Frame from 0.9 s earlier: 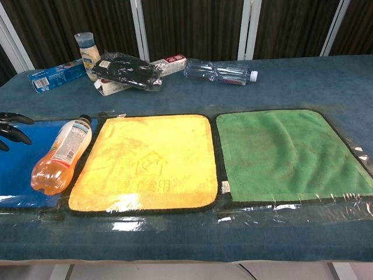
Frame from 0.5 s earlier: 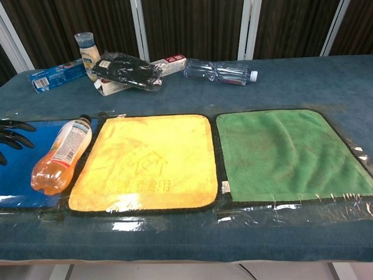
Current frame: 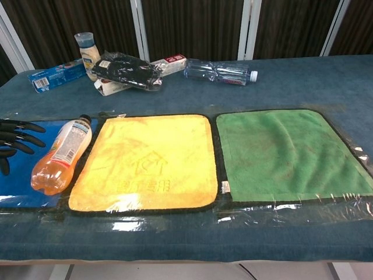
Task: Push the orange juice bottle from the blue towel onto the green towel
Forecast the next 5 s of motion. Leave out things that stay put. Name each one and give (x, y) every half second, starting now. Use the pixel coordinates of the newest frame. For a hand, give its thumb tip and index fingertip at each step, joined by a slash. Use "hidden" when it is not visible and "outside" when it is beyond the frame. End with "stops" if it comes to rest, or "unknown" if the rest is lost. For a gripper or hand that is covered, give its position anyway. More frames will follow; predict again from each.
orange juice bottle: (62, 156) (68, 155) (96, 154) (121, 153) (145, 152) (172, 152) (197, 151) (214, 150) (234, 150) (249, 150) (267, 150)
black robot hand: (16, 137)/(45, 131) (29, 136)/(57, 129) (56, 135)/(84, 129) (81, 134)/(108, 129) (106, 132)/(131, 130) (135, 129)/(158, 132) (160, 128)/(181, 133) (179, 125)/(197, 132) (201, 127)/(218, 136) (218, 130)/(231, 139) (237, 134)/(249, 142)

